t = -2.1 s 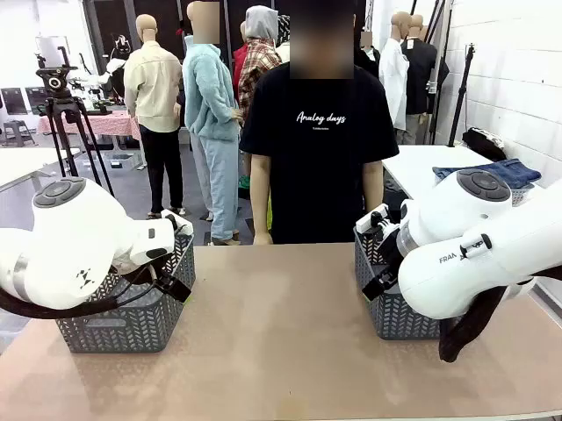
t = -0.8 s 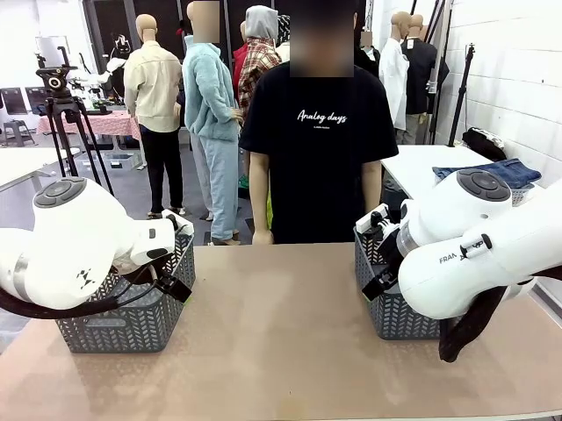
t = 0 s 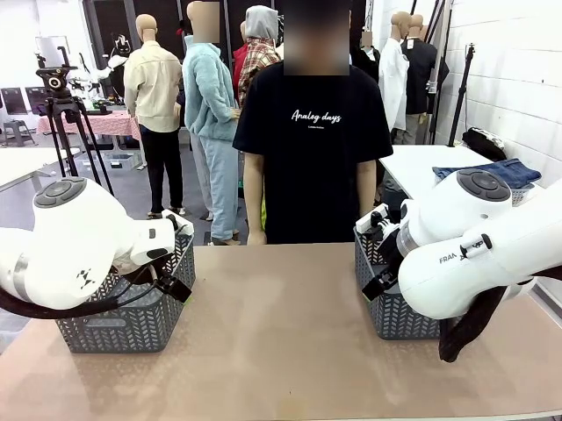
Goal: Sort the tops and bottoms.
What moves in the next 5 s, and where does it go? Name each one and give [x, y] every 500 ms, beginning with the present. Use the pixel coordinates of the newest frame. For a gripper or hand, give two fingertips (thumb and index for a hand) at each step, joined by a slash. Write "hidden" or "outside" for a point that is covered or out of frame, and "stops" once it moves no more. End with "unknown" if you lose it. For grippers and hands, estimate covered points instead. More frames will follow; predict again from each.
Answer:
white plastic basket: [486, 190] [486, 190] [486, 190] [475, 185] [425, 159] [352, 168] [274, 185] [262, 192] [262, 199] [262, 200] [271, 282]
dark blue denim garment: [488, 174] [488, 174] [488, 174] [478, 171] [420, 140] [349, 147] [276, 163] [266, 171] [270, 177] [288, 206] [283, 305]
khaki trousers: hidden hidden hidden hidden [415, 160] [352, 174] [274, 191] [262, 198] [259, 205] [261, 202] [272, 284]
hand on the left: [264, 253]/[257, 266] [264, 255]/[257, 268] [268, 258]/[262, 270] [270, 258]/[264, 270] [323, 179]/[327, 193] [288, 163]/[288, 177] [231, 163]/[224, 177] [217, 166]/[214, 183] [222, 148]/[216, 167] [230, 149]/[227, 182] [278, 213]/[282, 223]
hand on the right: outside [427, 187]/[425, 199] [442, 175]/[439, 185] [434, 163]/[430, 180] [387, 135]/[383, 151] [351, 148]/[347, 163] [317, 172]/[315, 185] [314, 179]/[312, 193] [324, 139]/[323, 159] [299, 175]/[291, 193] [307, 260]/[309, 281]
robot's left gripper: [186, 302]/[159, 285] [186, 302]/[159, 285] [186, 302]/[159, 285] [186, 302]/[159, 285] [186, 302]/[159, 285] [186, 302]/[159, 285] [181, 274]/[152, 258] [178, 249]/[147, 238] [169, 245]/[139, 233] stops
robot's right gripper: [395, 278]/[368, 298] [395, 278]/[368, 298] [395, 278]/[368, 298] [395, 278]/[368, 298] [395, 278]/[368, 298] [395, 278]/[367, 297] [390, 250]/[362, 269] [414, 212]/[383, 227] [431, 201]/[400, 213] stops

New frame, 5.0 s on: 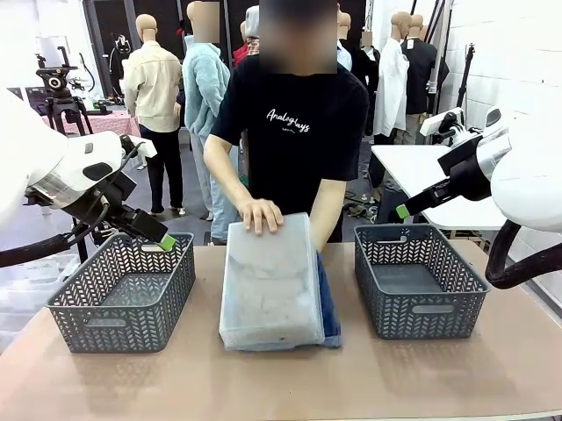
white plastic basket: [271, 282] [273, 281] [257, 271] [247, 266] hidden hidden hidden hidden hidden hidden hidden
khaki trousers: [272, 284] [274, 286] [274, 285] [274, 288] [274, 295] [275, 302] stops
hand on the left: [278, 213]/[282, 223] [275, 209]/[279, 222] [252, 196]/[249, 212] [252, 188]/[245, 205] [285, 185]/[283, 201] [318, 183]/[320, 198] [321, 198]/[321, 211] [278, 239]/[266, 248] [270, 240]/[258, 250] [268, 246]/[260, 257] [269, 247]/[262, 259]
hand on the right: [307, 260]/[309, 281] [316, 261]/[324, 282] [301, 233]/[321, 260] [311, 209]/[335, 238] [361, 191]/[374, 216] [411, 173]/[413, 193] [430, 171]/[424, 187] [401, 191]/[393, 204] [372, 232]/[381, 242] outside outside

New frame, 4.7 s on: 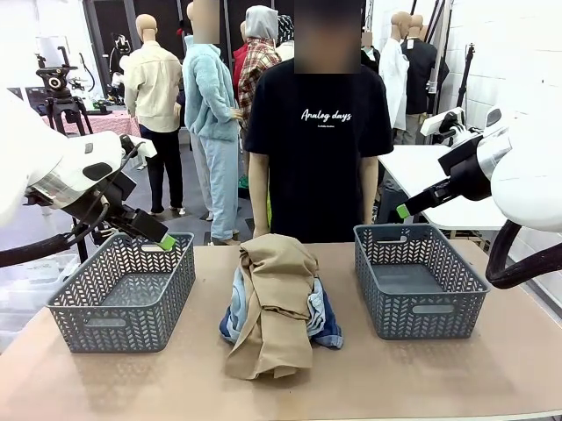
robot's left gripper: [170, 246]/[140, 234] [170, 246]/[140, 234] [203, 251]/[173, 240] [257, 270]/[230, 260] [262, 269]/[236, 259] [266, 264]/[247, 241] [291, 260]/[273, 236] [288, 264]/[268, 242] [285, 269]/[265, 249] [283, 270]/[268, 255] [279, 266]/[274, 261]

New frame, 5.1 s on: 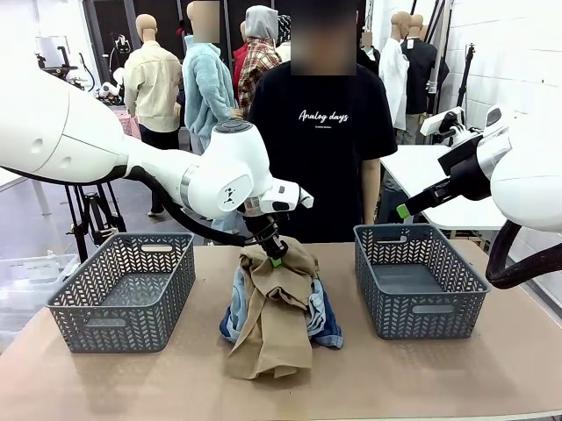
khaki trousers: [275, 306] [275, 305] [275, 298] [276, 288] [277, 279] stops
hand on the left: outside outside outside outside outside outside [244, 246]/[231, 251] [197, 191]/[188, 196] [161, 176]/[150, 191] [158, 197]/[150, 217] [155, 198]/[147, 219]
robot's left gripper: [278, 265]/[275, 261] [276, 261]/[274, 260] [284, 218]/[283, 216] [290, 173]/[288, 171] [291, 179]/[289, 177] stops

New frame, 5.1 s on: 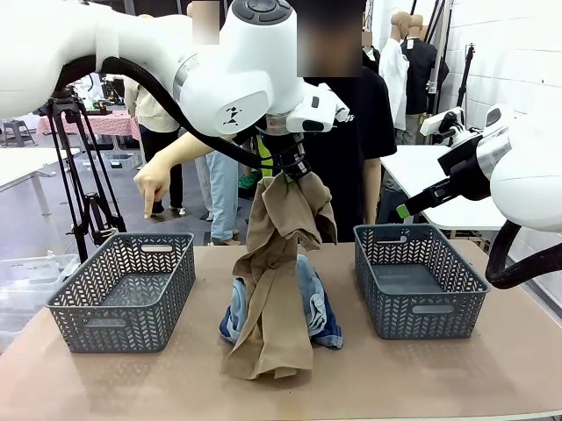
khaki trousers: [278, 275] [278, 262] [255, 238] [228, 208] [198, 171] [140, 128] [106, 148] [90, 166] [87, 184] [83, 203] [91, 232]
hand on the left: [155, 197]/[146, 218] [155, 196]/[148, 217] [154, 194]/[146, 215] [153, 193]/[146, 214] [153, 192]/[148, 215] outside [241, 222]/[237, 231] [247, 228]/[242, 237] [257, 238]/[251, 248] [267, 248]/[260, 260] [269, 249]/[262, 260]
robot's left gripper: [291, 179]/[290, 177] [290, 160]/[288, 158] [245, 90]/[243, 87] [235, 89]/[233, 86] [190, 51]/[188, 49] outside outside [51, 56]/[46, 54] [53, 89]/[49, 88] [58, 100]/[54, 99] [73, 164]/[70, 165]

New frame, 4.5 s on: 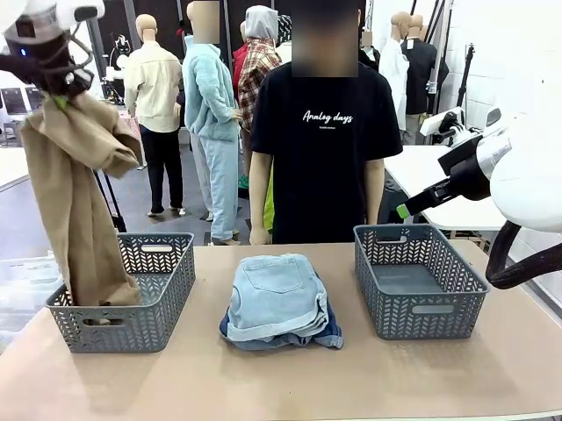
khaki trousers: [83, 203] [91, 232] [98, 261] [103, 268] [108, 276] [113, 283] stops
hand on the left: [267, 248]/[260, 260] [269, 249]/[262, 260] [270, 250]/[263, 261] [260, 251]/[253, 263] [250, 252]/[243, 264] [243, 254]/[236, 265] stops
robot's left gripper: [58, 100]/[54, 99] [73, 164]/[70, 165] [92, 205]/[89, 205] [96, 212]/[93, 213] [127, 251]/[124, 252] [133, 251]/[130, 251] [139, 243]/[119, 248] [142, 233]/[106, 239] [143, 235]/[106, 241] [145, 234]/[108, 241] [182, 234]/[158, 224]

